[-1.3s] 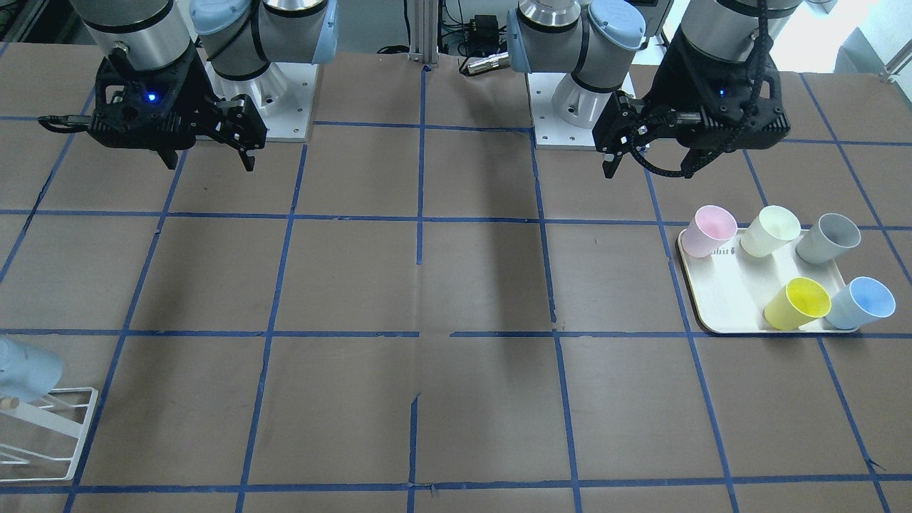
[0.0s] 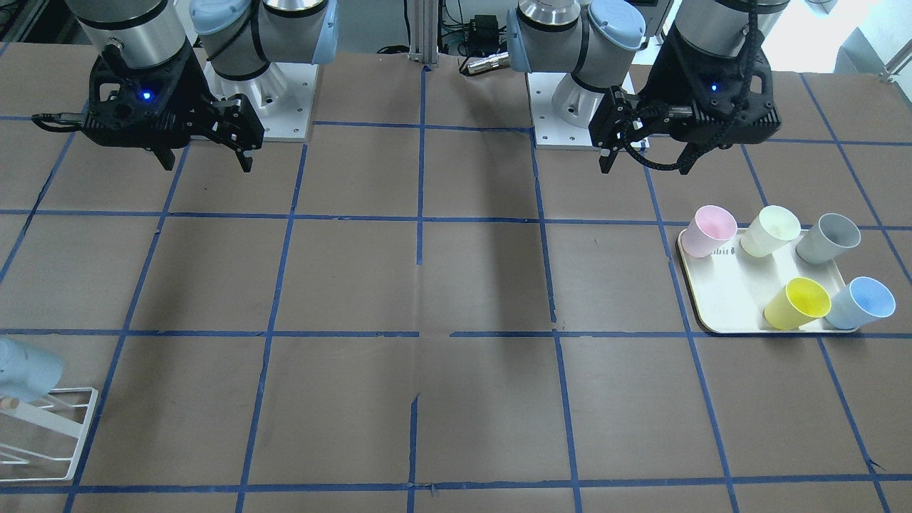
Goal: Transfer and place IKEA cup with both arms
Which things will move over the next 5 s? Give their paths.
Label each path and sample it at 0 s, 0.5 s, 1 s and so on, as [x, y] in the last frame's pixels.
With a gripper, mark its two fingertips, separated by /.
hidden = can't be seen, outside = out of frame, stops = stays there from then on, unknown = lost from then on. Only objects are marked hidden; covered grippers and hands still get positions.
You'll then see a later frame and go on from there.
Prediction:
robot's right gripper: [246, 167]/[176, 166] [236, 172]/[166, 169] [189, 185]/[120, 179] [102, 228]/[29, 224] [38, 275]/outside [28, 316]/outside [36, 342]/outside [39, 348]/outside [41, 350]/outside [40, 355]/outside [40, 357]/outside

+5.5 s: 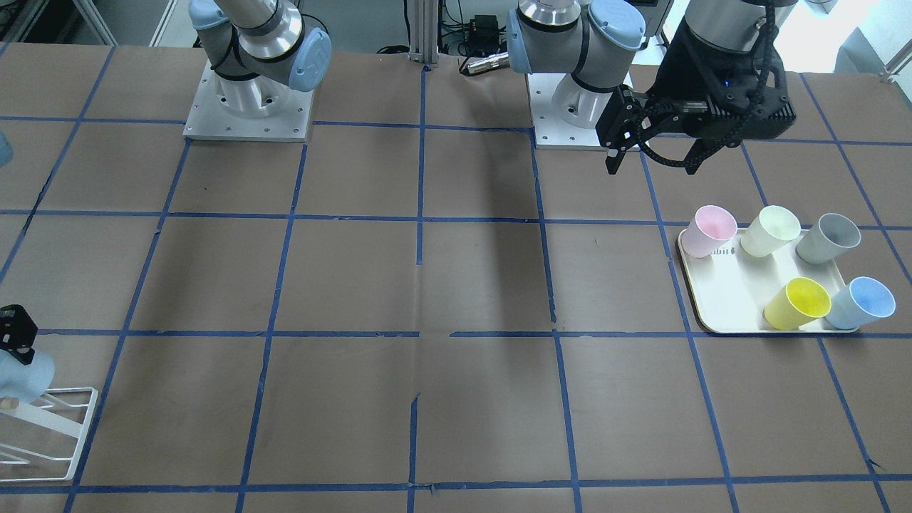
light blue plastic cup: [20, 373] [21, 354] [23, 335] [39, 313] [187, 267] [334, 221] [384, 191] [392, 189] [400, 187] stops
robot's left gripper: [684, 171]/[613, 171] [684, 171]/[613, 171] [683, 165]/[612, 165] [683, 162]/[611, 160] [649, 159]/[584, 149] [590, 164]/[547, 139] [541, 196]/[537, 159] [500, 230]/[507, 196] [438, 220]/[436, 198] [430, 212]/[424, 194] [425, 208]/[420, 193]
robot's right gripper: [30, 359]/outside [2, 359]/outside outside [42, 293]/outside [238, 275]/[189, 294] [354, 196]/[323, 225] [359, 151]/[353, 184] [342, 164]/[353, 191] [383, 164]/[389, 189] stops

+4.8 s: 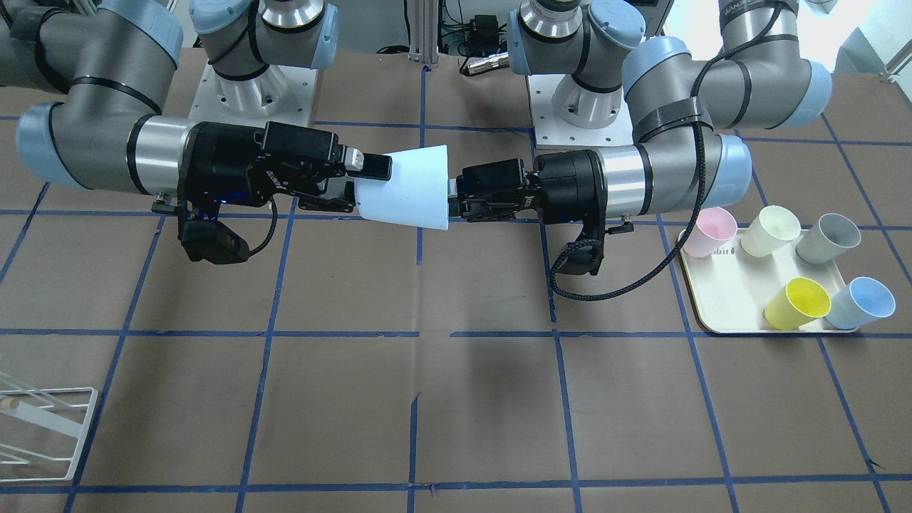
light blue plastic cup: [405, 187] [405, 187] [406, 188] [407, 188] [411, 188] [439, 210] [510, 270] [624, 270] [724, 267] [742, 281] [737, 287]
robot's left gripper: [427, 210]/[421, 194] [426, 206]/[422, 190] [422, 204]/[421, 199] [423, 205]/[423, 205] [425, 205]/[424, 204] [447, 215]/[447, 214] [527, 275]/[526, 275] [665, 283]/[664, 283] [756, 270]/[755, 269] [765, 286]/[763, 285] [760, 292]/[759, 292]
robot's right gripper: [391, 165]/[395, 189] [390, 163]/[395, 188] [391, 165]/[395, 188] [392, 165]/[396, 187] [370, 165]/[381, 191] [287, 201]/[311, 222] [262, 218]/[257, 228] [261, 192]/[223, 190] [258, 169]/[197, 159] [251, 152]/[184, 144] [247, 153]/[181, 145]

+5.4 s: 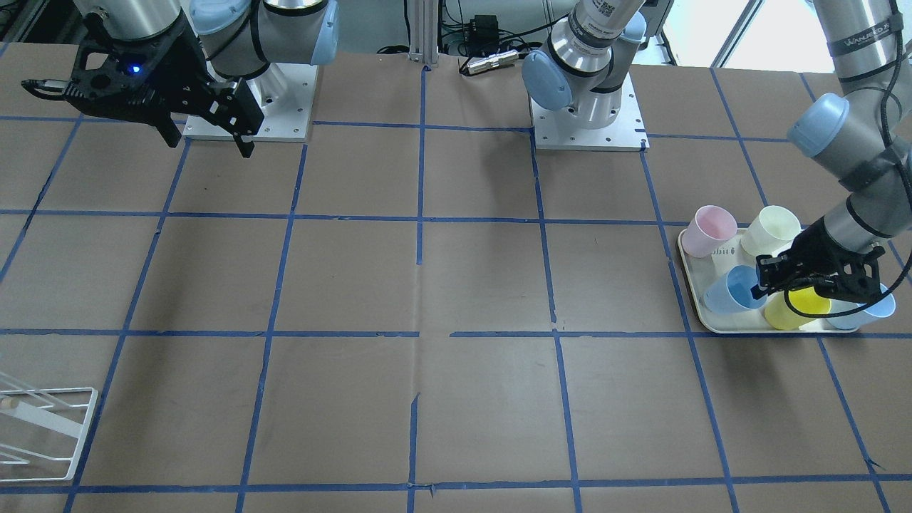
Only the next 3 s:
robot's left gripper: [756, 295]/[755, 295] [753, 297]/[751, 297] [765, 304]/[748, 301] [790, 302]/[744, 295] [780, 286]/[728, 278] [709, 240]/[647, 240] [669, 173]/[599, 178]

